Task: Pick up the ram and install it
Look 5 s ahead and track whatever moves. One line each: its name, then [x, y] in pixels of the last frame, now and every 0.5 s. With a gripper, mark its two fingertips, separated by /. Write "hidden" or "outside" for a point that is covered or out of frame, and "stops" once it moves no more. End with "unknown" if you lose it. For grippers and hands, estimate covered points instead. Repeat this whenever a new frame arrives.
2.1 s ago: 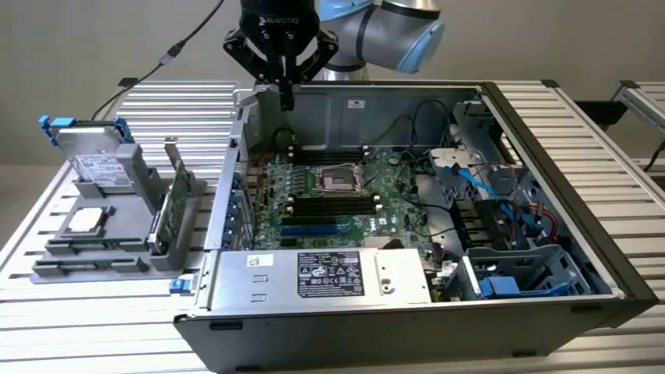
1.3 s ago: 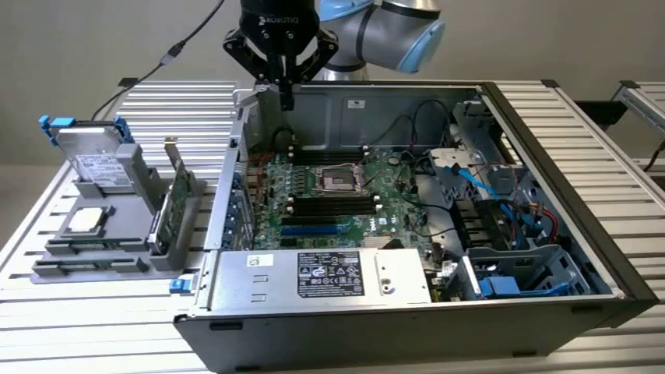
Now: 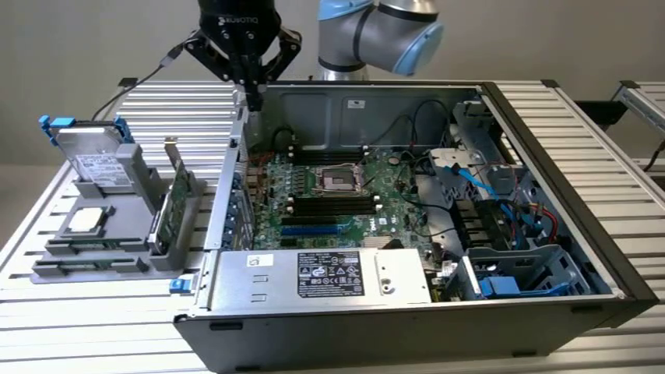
gripper: [256, 106]/[256, 106] [238, 107]/[238, 107] [221, 108]/[221, 108] [206, 109]/[206, 109] [191, 110]/[191, 110] [177, 111]/[177, 111] [164, 113]/[164, 113] [153, 115]/[153, 115] [142, 118]/[142, 118] [132, 120]/[132, 120] [122, 123]/[122, 123]

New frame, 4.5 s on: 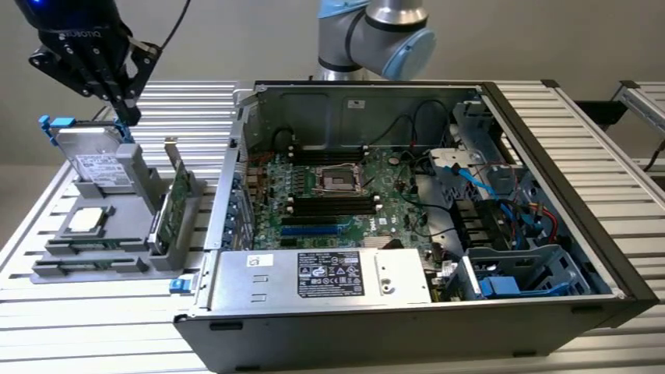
gripper: [132, 120]/[132, 120] [122, 123]/[122, 123] [113, 126]/[113, 126] [102, 129]/[102, 129] [92, 132]/[92, 132] [81, 135]/[81, 135] [70, 139]/[70, 139] [59, 143]/[58, 143] [48, 147]/[48, 147] stops

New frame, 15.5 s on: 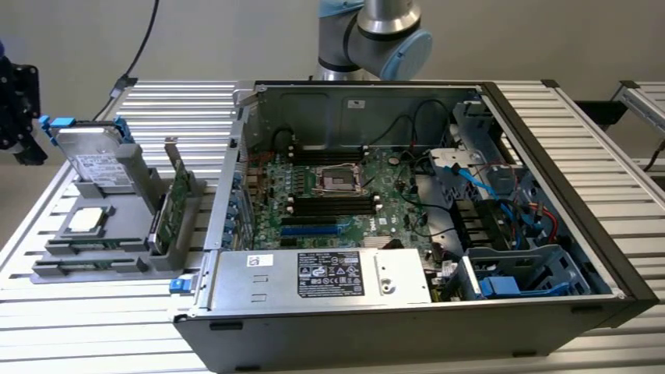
gripper: [33, 161]/[33, 161] [33, 162]/[33, 162] [33, 162]/[33, 162] [36, 158]/[30, 166] [40, 161]/[32, 173] [44, 167]/[36, 179] [47, 174]/[40, 186] [50, 181]/[43, 194] [53, 191]/[46, 204] [57, 202]/[50, 215] [63, 208]/[56, 222]

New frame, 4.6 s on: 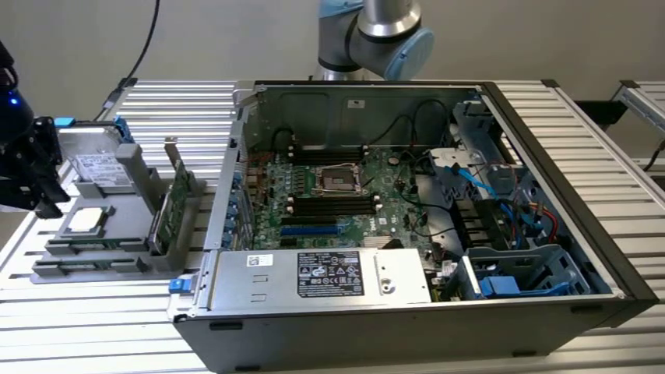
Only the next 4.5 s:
gripper: [58, 203]/[51, 216] [64, 209]/[57, 223] [68, 214]/[61, 228] [71, 220]/[64, 233] [74, 225]/[67, 238] [74, 225]/[67, 239] [75, 227]/[68, 240] [78, 230]/[72, 244] [79, 232]/[73, 245] [82, 237]/[76, 250]

